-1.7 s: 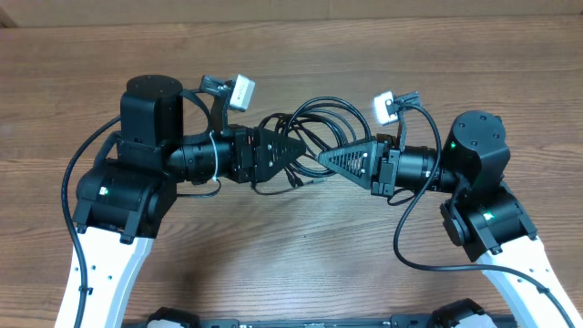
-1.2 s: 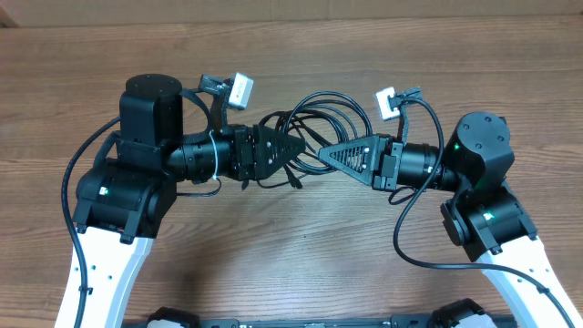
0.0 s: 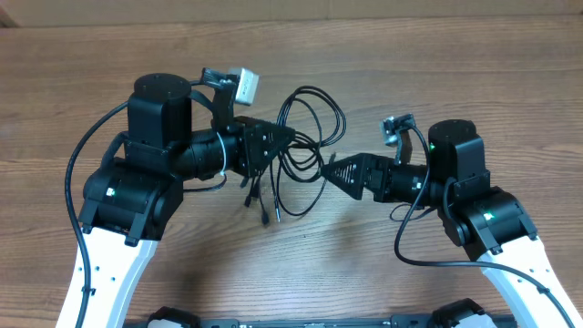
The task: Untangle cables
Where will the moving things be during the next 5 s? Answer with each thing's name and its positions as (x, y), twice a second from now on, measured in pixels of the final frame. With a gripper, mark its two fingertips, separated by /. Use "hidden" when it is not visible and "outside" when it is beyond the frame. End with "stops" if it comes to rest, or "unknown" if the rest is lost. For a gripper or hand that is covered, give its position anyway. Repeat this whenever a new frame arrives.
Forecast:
thin black cable: (299, 151) (318, 160) (338, 164) (314, 161) (256, 166) (256, 165) (276, 177) (298, 181) stops
long black cable with silver plug: (302, 144) (321, 151) (336, 157) (307, 152) (249, 159) (231, 167) (250, 175) (258, 179) (254, 179) stops
short black USB cable: (293, 157) (312, 164) (332, 169) (307, 166) (251, 174) (241, 184) (261, 192) (272, 195) stops
robot's left gripper: (294, 133)/(294, 133) (313, 145)/(313, 145) (362, 163)/(362, 164) (269, 145)/(269, 146) (223, 131)/(224, 131) (224, 124)/(224, 124) (239, 120)/(247, 121) (223, 140)/(254, 129) (167, 179)/(214, 156) (142, 186)/(192, 162) (142, 182)/(193, 165)
robot's right gripper: (324, 172)/(349, 174) (323, 162)/(350, 153) (339, 147)/(377, 149) (368, 169)/(412, 176) (373, 173)/(417, 179) (359, 173)/(402, 181) (369, 160)/(413, 165) (372, 163)/(416, 168) (368, 165)/(410, 169) (346, 166)/(385, 169) (319, 195)/(353, 181)

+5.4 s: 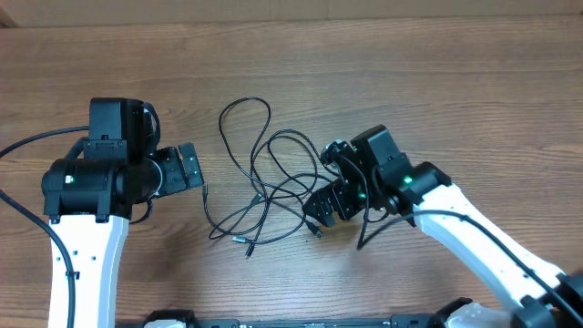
robot's right gripper: (306, 209)/(337, 190) (305, 216)/(328, 202) (306, 212)/(308, 210) (294, 210)/(310, 197) (297, 216)/(312, 203) (299, 213)/(307, 206) (299, 211)/(299, 211) (296, 215)/(304, 209) (298, 217)/(305, 212) (304, 213)/(305, 212) (311, 218)/(311, 218)

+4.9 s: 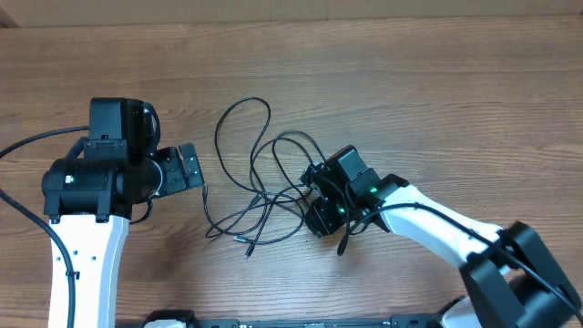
thin black cable: (297, 181) (317, 187) (382, 164) (447, 145) (507, 167) (547, 207) (558, 226) (563, 229) (570, 235) (575, 243) (577, 251)
robot's right gripper: (309, 219)/(309, 219) (326, 169)/(326, 169) (430, 106)/(430, 106) (497, 118)/(497, 118) outside outside outside outside outside outside outside

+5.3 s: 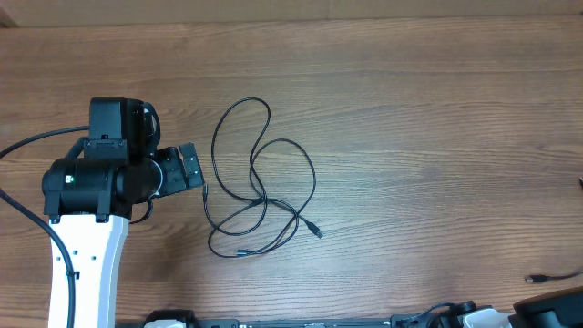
robot's right gripper: outside outside outside outside (575, 193)/(581, 238) (547, 187)/(561, 229) (540, 178)/(555, 218) (455, 143)/(480, 168) (342, 159)/(374, 160) (280, 189)/(310, 171) (266, 208)/(291, 185)

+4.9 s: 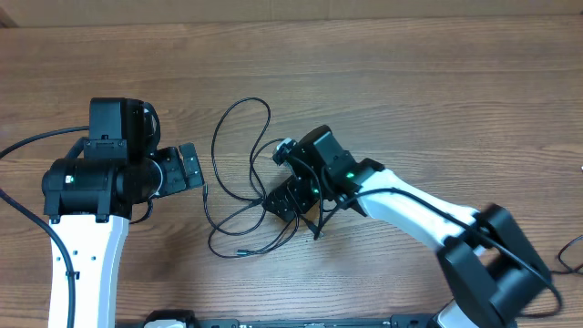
long black cable with silver plug: (246, 179) (246, 179) (246, 179) (246, 179) (246, 179) (245, 179) (244, 178) (244, 171) (264, 163) (289, 157) (343, 139)
short black USB cable: (269, 200) (269, 200) (269, 200) (269, 200) (269, 200) (268, 200) (268, 199) (266, 198) (273, 188) (278, 185) (279, 186)
robot's right gripper: (267, 206)/(293, 182) (262, 210)/(284, 184) (258, 217)/(273, 188) (258, 214)/(270, 190) (259, 211)/(268, 191) (259, 200)/(264, 191) (260, 190)/(260, 190) (260, 187)/(260, 187) (277, 150)/(277, 150) (312, 114)/(312, 114) (403, 63)/(403, 63)

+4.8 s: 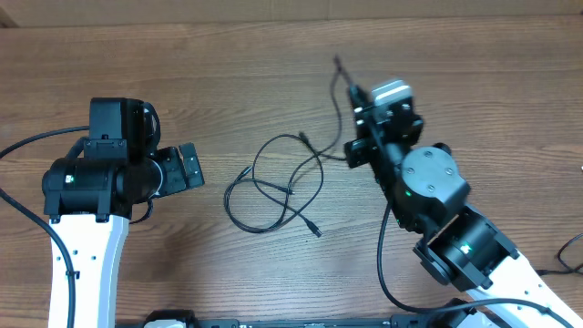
long black cable with silver plug: (305, 152) (400, 118) (462, 113) (495, 138) (533, 164) (562, 176) (562, 173) (557, 173) (555, 171) (556, 177) (561, 184)
short black USB cable: (278, 187) (282, 184) (292, 182) (298, 181) stops
robot's right gripper: (355, 91)/(355, 91) (548, 20)/(548, 20) outside outside outside outside outside outside outside outside outside

